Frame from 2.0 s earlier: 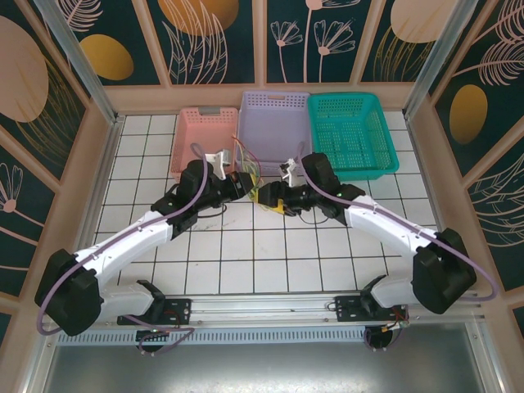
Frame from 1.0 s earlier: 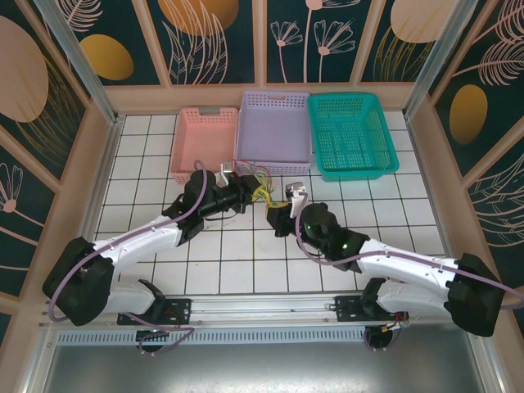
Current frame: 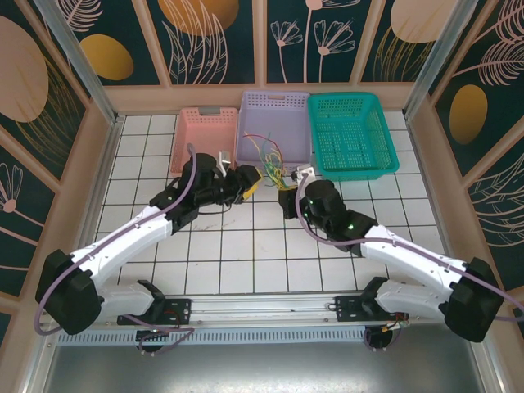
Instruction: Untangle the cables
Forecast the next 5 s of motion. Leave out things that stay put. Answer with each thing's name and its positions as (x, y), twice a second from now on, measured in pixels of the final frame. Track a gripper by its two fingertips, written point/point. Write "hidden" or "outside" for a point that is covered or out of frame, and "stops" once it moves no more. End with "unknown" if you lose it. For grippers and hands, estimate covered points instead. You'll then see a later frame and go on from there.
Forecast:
tangle of yellow, red and green cables: (272, 163) (266, 157) (273, 161) (275, 165) (273, 169) (274, 174) (275, 179) (276, 184) (274, 190) (271, 196) (264, 194)
green cable: (272, 166) (266, 159) (271, 165) (269, 173) (267, 179) (268, 183) (269, 187) (271, 192) (271, 199) (266, 205) (258, 202)
robot's left gripper: (256, 185)/(262, 176) (264, 179)/(270, 174) (265, 177)/(265, 177) (245, 179)/(246, 179) (236, 179)/(236, 179) (195, 174)/(203, 170) (229, 204)/(240, 190) (240, 193)/(244, 187) (214, 168)/(214, 167) (221, 185)/(228, 171) (247, 195)/(256, 180)
robot's right gripper: (281, 190)/(283, 189) (271, 187)/(273, 187) (284, 184)/(286, 183) (291, 186)/(293, 185) (290, 189)/(293, 188) (297, 199)/(300, 198) (296, 206)/(298, 205) (290, 208)/(292, 207) (289, 218)/(291, 217) (292, 217)/(294, 215) (278, 208)/(280, 207)

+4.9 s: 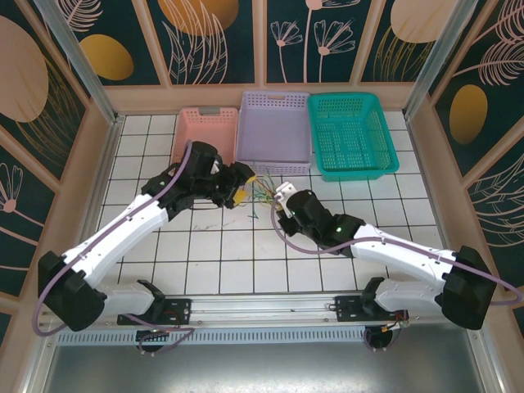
tangle of yellow, red and green cables: (265, 192) (259, 202) (255, 208) (256, 206) (256, 202) (260, 198) (271, 180) (274, 172) (274, 172) (271, 174) (270, 177)
green cable: (260, 201) (253, 206) (250, 208) (251, 207) (252, 203) (254, 197) (267, 181) (271, 171) (270, 170) (268, 172) (267, 173)
robot's left gripper: (245, 193)/(254, 177) (249, 199)/(254, 194) (245, 194)/(245, 194) (248, 194)/(248, 193) (251, 189)/(251, 189) (243, 181)/(257, 170) (248, 195)/(258, 189) (265, 185)/(273, 178) (271, 178)/(271, 177) (266, 180)/(266, 180) (266, 181)/(266, 181)
robot's right gripper: (282, 208)/(284, 207) (273, 213)/(274, 212) (278, 204)/(292, 198) (264, 209)/(276, 207) (261, 212)/(270, 209) (266, 209)/(267, 208) (278, 192)/(279, 192) (274, 191)/(274, 191) (273, 186)/(273, 187) stops

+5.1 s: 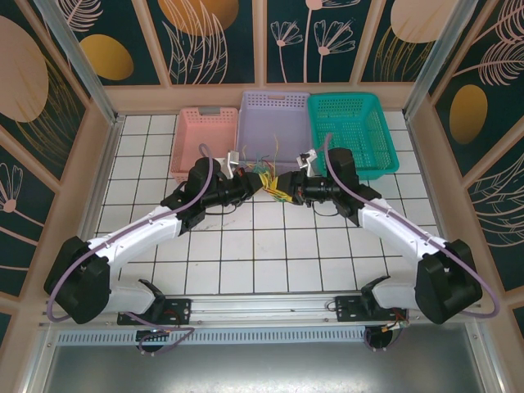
tangle of yellow, red and green cables: (270, 178) (269, 178) (285, 178) (301, 178) (307, 191) (306, 212) (310, 198) (316, 158) (316, 148) (314, 146) (324, 146)
green cable: (267, 174) (266, 174) (277, 182) (287, 190) (292, 203) (293, 219) (297, 210) (303, 184) (304, 175) (300, 172) (293, 174)
robot's left gripper: (265, 181)/(266, 181) (263, 181)/(264, 181) (260, 184)/(260, 184) (257, 193)/(257, 193) (253, 202)/(262, 198) (242, 208)/(255, 202) (249, 205)/(259, 199) (268, 202)/(278, 198) (280, 189)/(295, 196) (287, 178)/(304, 188) (289, 176)/(289, 176)
robot's right gripper: (271, 187)/(274, 190) (272, 185)/(273, 186) (293, 176)/(294, 176) (308, 180)/(309, 180) (311, 193)/(311, 194) (313, 220)/(313, 221) (319, 206)/(319, 207) (321, 166)/(321, 167) (316, 157)/(316, 158) (315, 155)/(315, 156) (325, 154)/(325, 154)

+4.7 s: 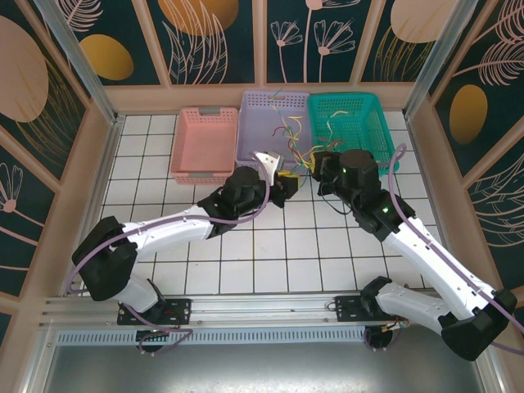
tangle of yellow, red and green cables: (313, 146) (332, 146) (351, 151) (364, 165) (359, 184) (336, 205) (334, 215) stops
green cable: (299, 170) (289, 176) (268, 180) (234, 179) (222, 175) (235, 173) (256, 175) (266, 170) (266, 168) (265, 167) (268, 172)
robot's left gripper: (294, 175)/(299, 177) (281, 180)/(281, 180) (265, 191)/(265, 191) (232, 190)/(232, 190) (201, 189)/(201, 189) (217, 181)/(218, 181) (250, 181)/(251, 181) (259, 173)/(259, 173) (261, 170)/(262, 170) (258, 167)/(258, 167) (255, 169)/(255, 169)
robot's right gripper: (313, 156)/(313, 157) (335, 151)/(335, 152) (350, 155)/(350, 156) (360, 172)/(360, 172) (369, 183)/(369, 183) (350, 207)/(350, 208) (336, 204)/(344, 217) (282, 164)/(289, 173) (266, 151)/(267, 159) (267, 159)/(267, 159) (280, 191)/(280, 191)

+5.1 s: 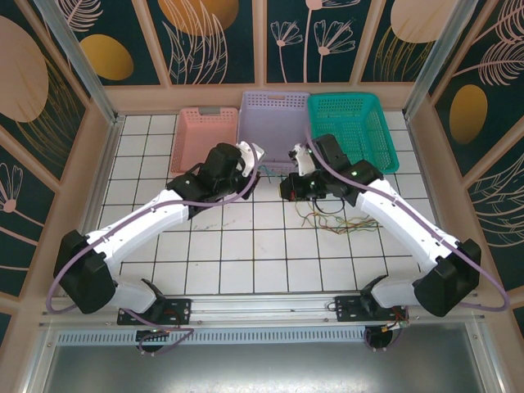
green cable: (269, 174) (269, 178) (284, 157) (282, 162) (275, 170) (270, 185) (268, 188) (258, 170) (255, 167) (255, 175) (258, 201)
robot's left gripper: (254, 170)/(255, 170) (250, 173)/(251, 174) (235, 164)/(256, 164) (230, 150)/(246, 149) (243, 150)/(258, 161) (248, 152)/(262, 173) (257, 163)/(262, 171) (247, 134)/(248, 134) (239, 129)/(239, 129) (236, 135)/(239, 132) (225, 158)/(235, 154)
robot's right gripper: (281, 193)/(281, 193) (282, 193)/(282, 193) (293, 175)/(293, 175) (296, 183)/(296, 183) (292, 186)/(292, 186) (289, 195)/(289, 195) (286, 200)/(286, 200) (284, 211)/(284, 211) (275, 209)/(275, 209) (280, 215)/(280, 215) (286, 225)/(286, 225)

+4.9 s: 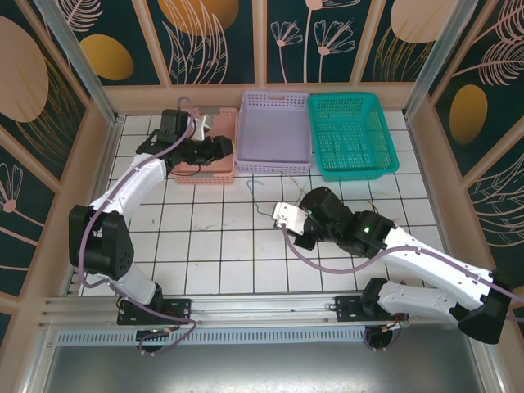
green cable: (258, 201) (256, 204) (254, 204) (250, 194) (248, 188) (261, 183) (273, 156) (279, 133) (265, 134) (259, 139) (259, 139)
robot's left gripper: (225, 154)/(234, 149) (240, 173)/(254, 174) (247, 181)/(255, 185) (246, 160)/(247, 160) (231, 144)/(232, 143) (213, 133)/(219, 123) (204, 129)/(213, 120) (234, 164)/(243, 157) (234, 165)/(243, 159) (274, 205)/(282, 204) (298, 208)/(307, 209)
robot's right gripper: (286, 225)/(286, 225) (286, 226)/(286, 226) (284, 226)/(284, 226) (280, 231)/(280, 231) (272, 225)/(272, 225) (283, 217)/(283, 217) (300, 183)/(300, 183) (284, 140)/(285, 140) (292, 137)/(305, 134) (357, 193)/(366, 203) (387, 214)/(389, 219)

